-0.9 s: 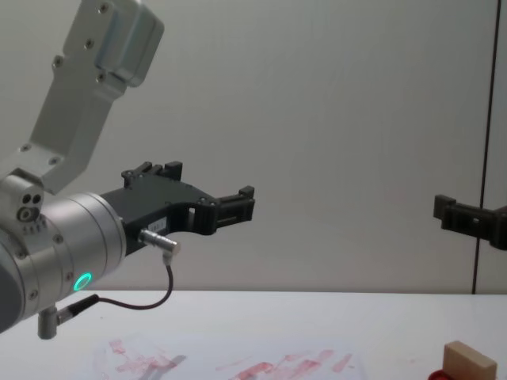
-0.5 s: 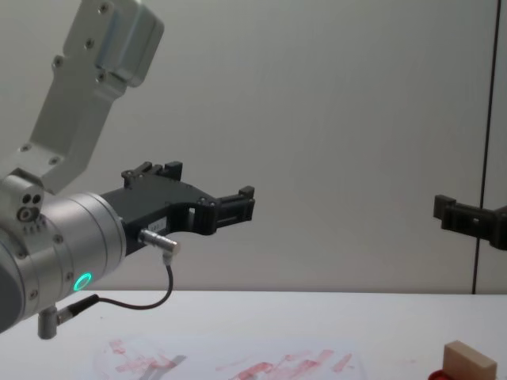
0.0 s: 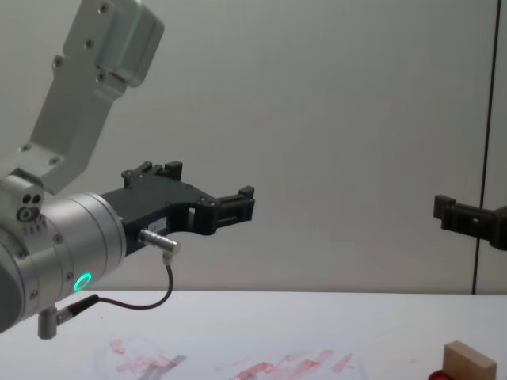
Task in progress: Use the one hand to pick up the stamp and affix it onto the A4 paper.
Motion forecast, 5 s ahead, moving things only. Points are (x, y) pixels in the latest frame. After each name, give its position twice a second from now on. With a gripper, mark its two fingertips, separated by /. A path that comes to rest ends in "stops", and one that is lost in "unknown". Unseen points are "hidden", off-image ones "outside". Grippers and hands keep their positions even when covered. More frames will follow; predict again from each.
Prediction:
wooden block stamp: (469, 367) (469, 367) (469, 367) (469, 367) (469, 367) (469, 365) (453, 344) (400, 325) (352, 333) (320, 353) (315, 367)
right gripper: (441, 206)/(505, 188) (447, 241)/(505, 222) (448, 288)/(505, 267) (450, 334)/(504, 312) (452, 371)/(499, 350) (463, 368)/(490, 355) (453, 346)/(473, 336) (400, 327)/(420, 316) (351, 336)/(371, 324) (318, 357)/(338, 344) (312, 370)/(332, 358)

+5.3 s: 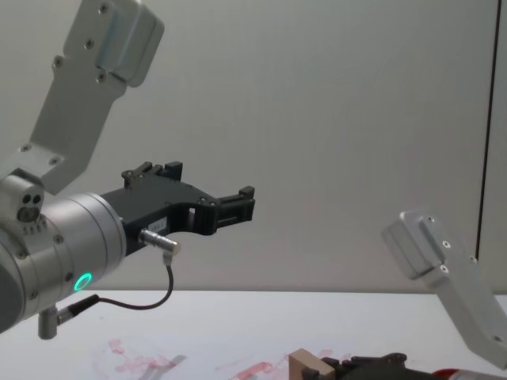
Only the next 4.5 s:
wooden block stamp: (311, 376) (311, 378) (340, 339) (369, 301) (398, 263) (425, 299) (436, 323) (446, 344) (452, 357) (457, 367)
right gripper: (309, 378)/(329, 367) (309, 378)/(328, 368) (339, 340)/(358, 330) (368, 302)/(388, 292) (398, 263)/(418, 254) (425, 298)/(445, 291) (436, 324)/(456, 314) (445, 346)/(467, 334) (444, 356)/(475, 340) (444, 364)/(482, 345)

